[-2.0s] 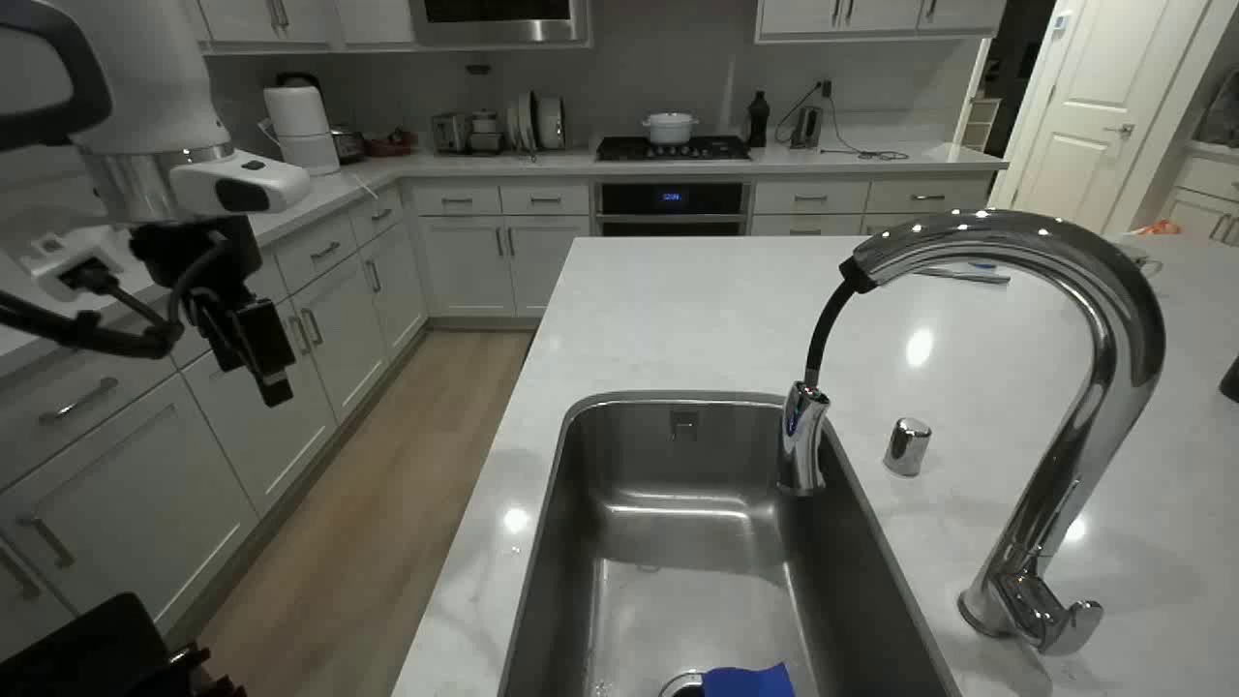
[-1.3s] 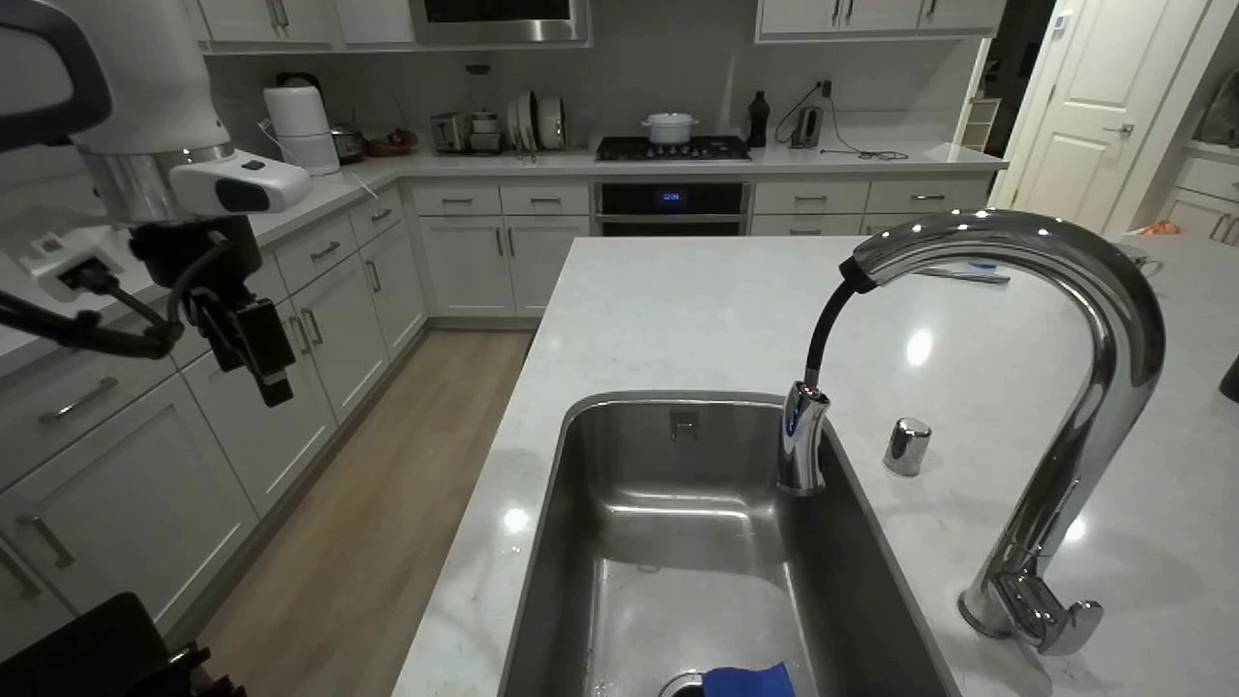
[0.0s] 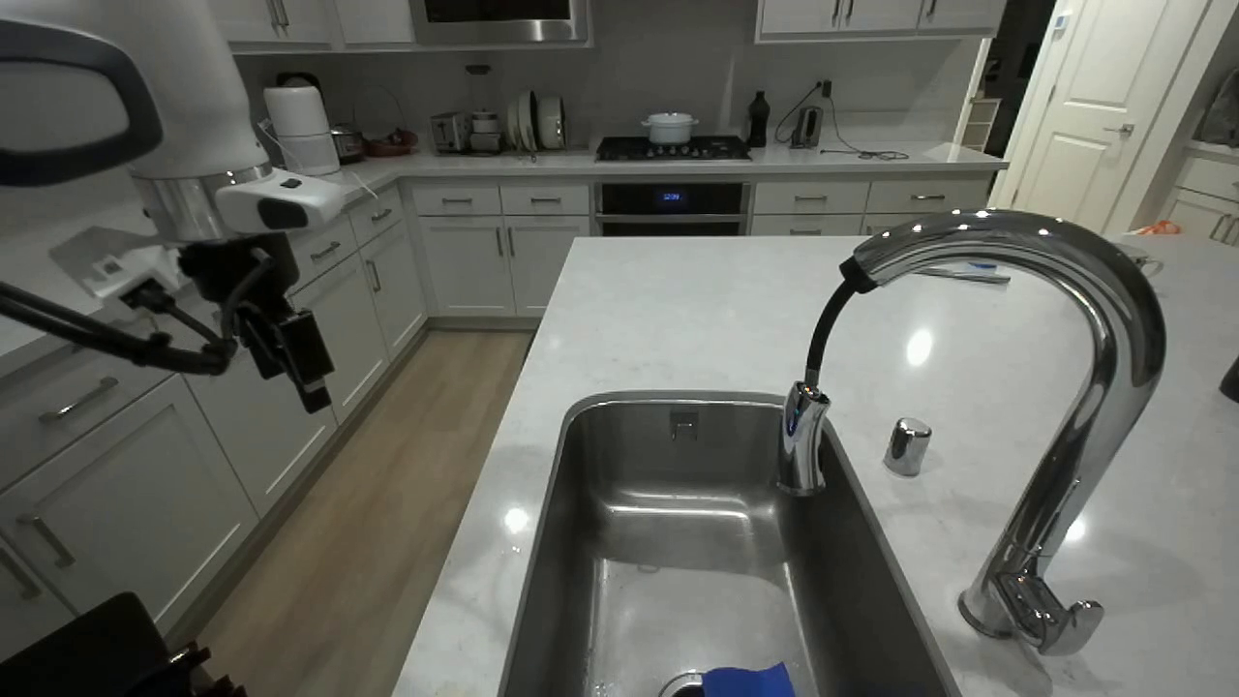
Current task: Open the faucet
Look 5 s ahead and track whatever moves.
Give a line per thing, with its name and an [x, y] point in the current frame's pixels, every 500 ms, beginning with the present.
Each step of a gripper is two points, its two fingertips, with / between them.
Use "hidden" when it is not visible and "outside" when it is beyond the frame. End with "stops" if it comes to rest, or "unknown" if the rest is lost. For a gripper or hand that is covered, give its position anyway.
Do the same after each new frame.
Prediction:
gripper: [318, 404]/[274, 374] [450, 427]/[411, 404] [506, 468]/[480, 437] [533, 521]/[513, 474] [577, 626]/[551, 552] [592, 694]/[552, 598] [639, 687]/[605, 590] outside/[739, 667] outside outside/[898, 651] outside/[953, 609]

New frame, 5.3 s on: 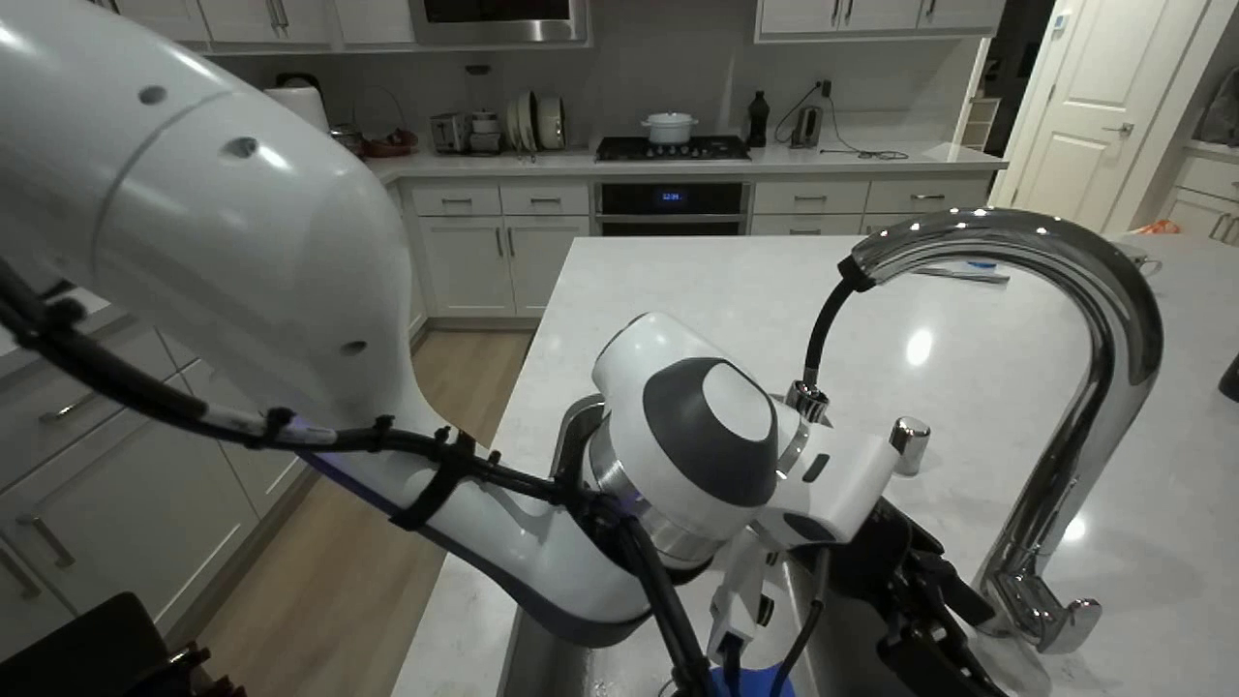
gripper: outside/[978, 616] [1032, 688]/[989, 596] [1086, 648]/[1032, 563] [1113, 675]/[1056, 590] [1137, 691]/[1078, 606] outside/[1104, 619] outside/[1112, 627] outside/[1118, 638] outside/[1150, 657] outside outside/[1176, 690]

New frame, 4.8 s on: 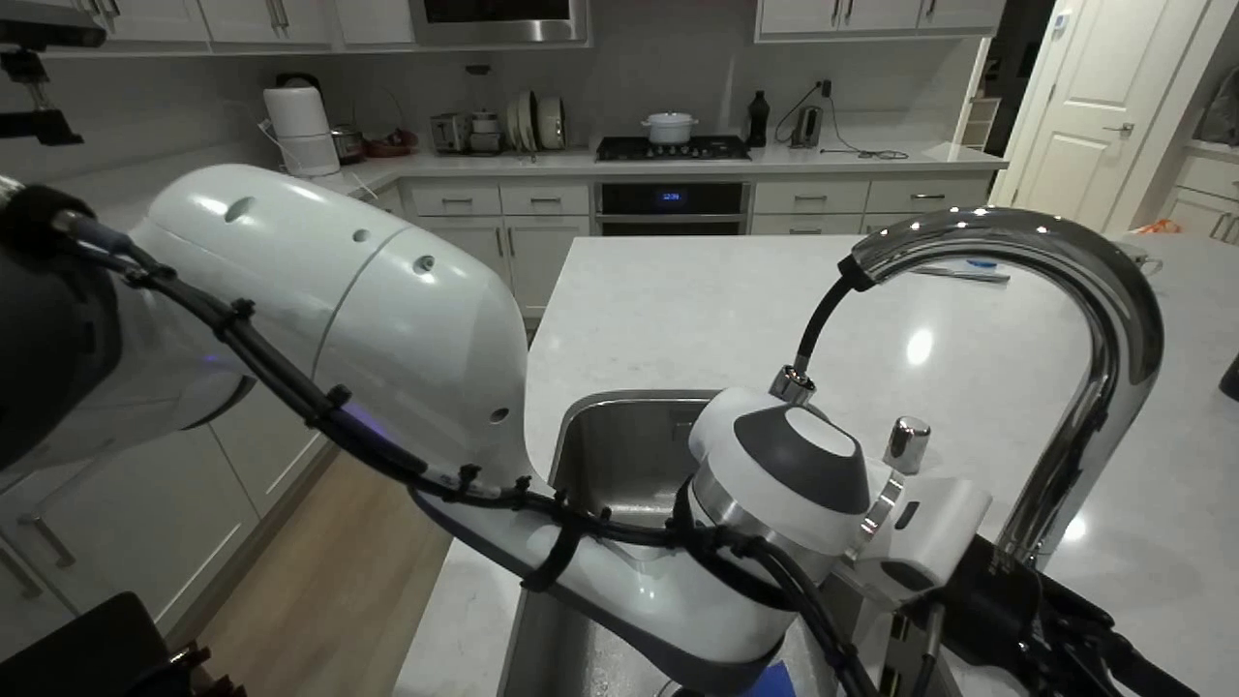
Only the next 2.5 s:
gripper: outside outside/[1156, 652] outside/[1134, 616] [1194, 674]/[1094, 599] [1156, 692]/[1047, 617] [1153, 695]/[1045, 620]

